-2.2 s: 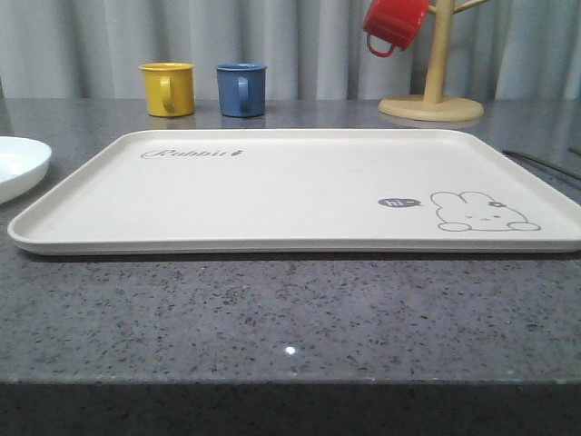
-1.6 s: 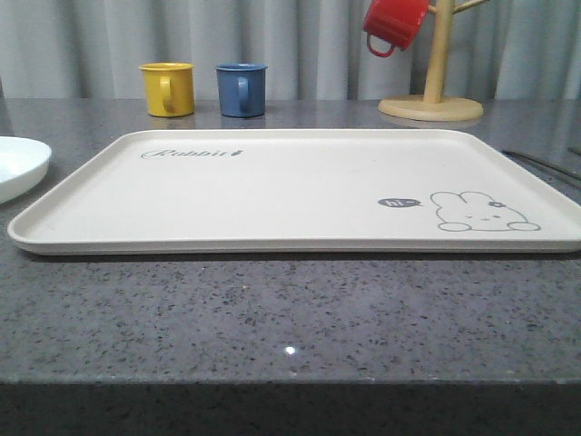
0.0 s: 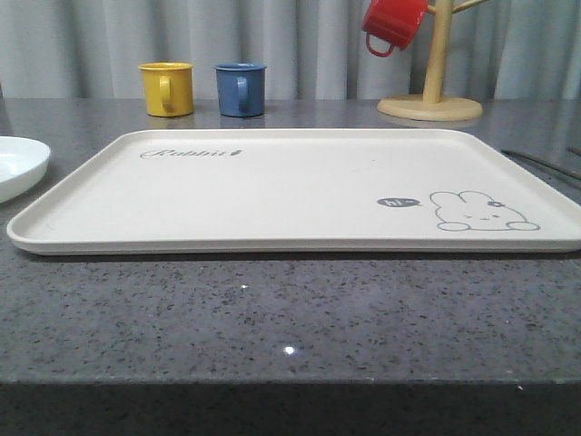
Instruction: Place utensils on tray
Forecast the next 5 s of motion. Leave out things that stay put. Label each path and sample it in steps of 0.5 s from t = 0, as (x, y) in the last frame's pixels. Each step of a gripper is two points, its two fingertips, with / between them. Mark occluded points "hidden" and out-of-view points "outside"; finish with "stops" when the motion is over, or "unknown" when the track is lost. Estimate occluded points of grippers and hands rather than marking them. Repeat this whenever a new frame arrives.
white plate: (20, 167) (20, 167) (20, 167) (20, 167) (20, 167) (17, 155) (35, 101) (123, 86) (201, 161) (200, 182) (200, 182)
left gripper: outside outside outside outside (20, 200)/(0, 183) (10, 184)/(0, 172) (50, 114)/(44, 106) (183, 84)/(172, 75) (278, 168)/(256, 159) (283, 146)/(246, 140) (281, 83)/(243, 80)

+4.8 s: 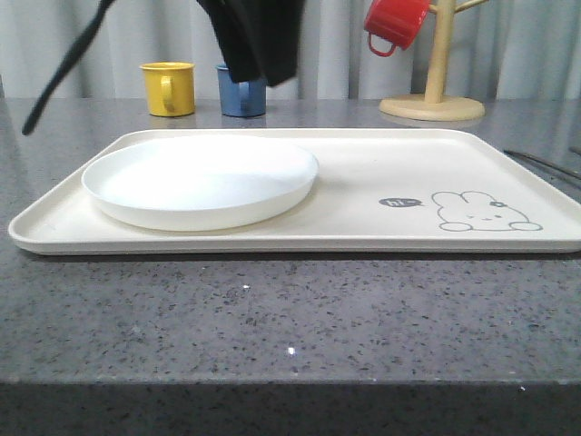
metal fork: (548, 166) (548, 166) (548, 166) (548, 166) (548, 166) (548, 166) (548, 166) (548, 166) (548, 166) (548, 166) (487, 170)
right gripper: outside outside outside outside outside outside outside (560, 153)/(579, 153) (564, 177)/(579, 177) (570, 182)/(579, 182) (498, 181)/(508, 181)

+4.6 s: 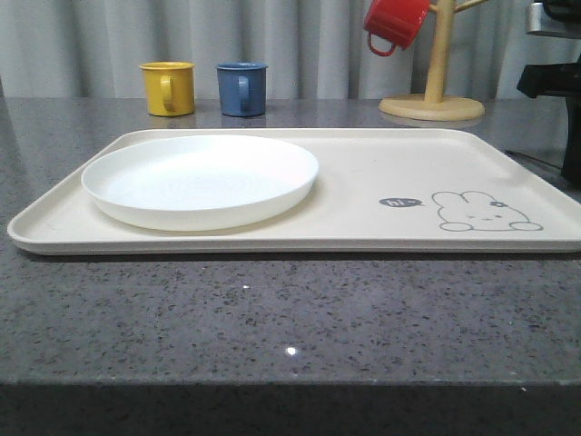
metal fork: (548, 166) (476, 171) (404, 176) (363, 183) (365, 188) stops
right gripper: (571, 183)/(579, 183) (485, 180)/(495, 181) (399, 178)/(411, 179) (345, 178)/(363, 179) (364, 143)/(393, 145) (416, 69)/(449, 72) outside outside outside outside outside

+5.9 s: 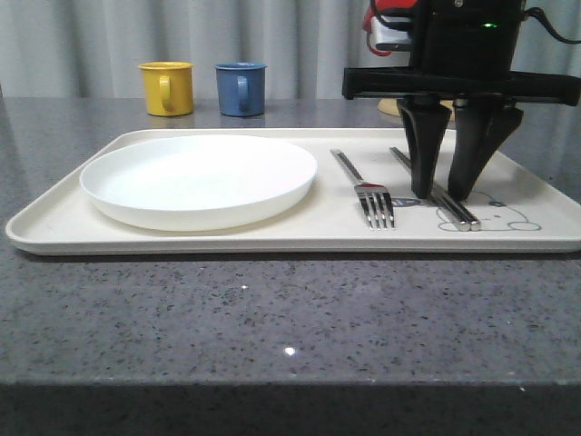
metal spoon: hidden hidden hidden hidden hidden hidden (516, 138) (512, 159) (507, 184) stops
right gripper: (422, 196)/(458, 198) (467, 144)/(510, 142) outside outside outside outside (501, 138)/(516, 138) (487, 156)/(514, 156) (469, 177)/(511, 177) (499, 26)/(541, 30) outside

